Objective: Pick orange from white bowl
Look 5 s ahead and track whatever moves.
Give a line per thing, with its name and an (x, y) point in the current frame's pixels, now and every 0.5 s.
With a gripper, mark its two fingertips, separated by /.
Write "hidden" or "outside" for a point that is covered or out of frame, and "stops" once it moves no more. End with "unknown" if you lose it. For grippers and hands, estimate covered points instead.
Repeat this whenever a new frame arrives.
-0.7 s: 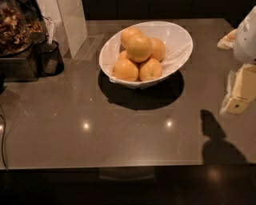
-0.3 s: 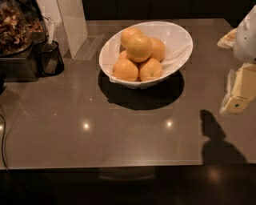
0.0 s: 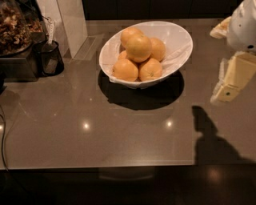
robot gripper: (214, 102)/(212, 34) (190, 83)/(184, 19) (176, 73)/(169, 12) (166, 66)/(161, 9) (156, 59)/(153, 5) (146, 57)/(144, 9) (141, 55)/(140, 15) (138, 57)/(137, 20) (135, 62)/(132, 27) (132, 63)/(130, 35) (131, 59)/(130, 36)

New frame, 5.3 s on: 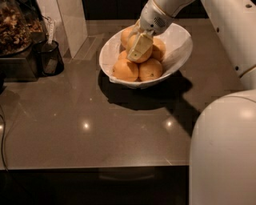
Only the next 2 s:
orange: (139, 48) (140, 48) (146, 44) (156, 39) (168, 42)
robot gripper: (130, 58)/(130, 36) (131, 57)/(130, 36) (138, 54)/(134, 33) (149, 49)/(144, 27) (161, 52)/(156, 29)

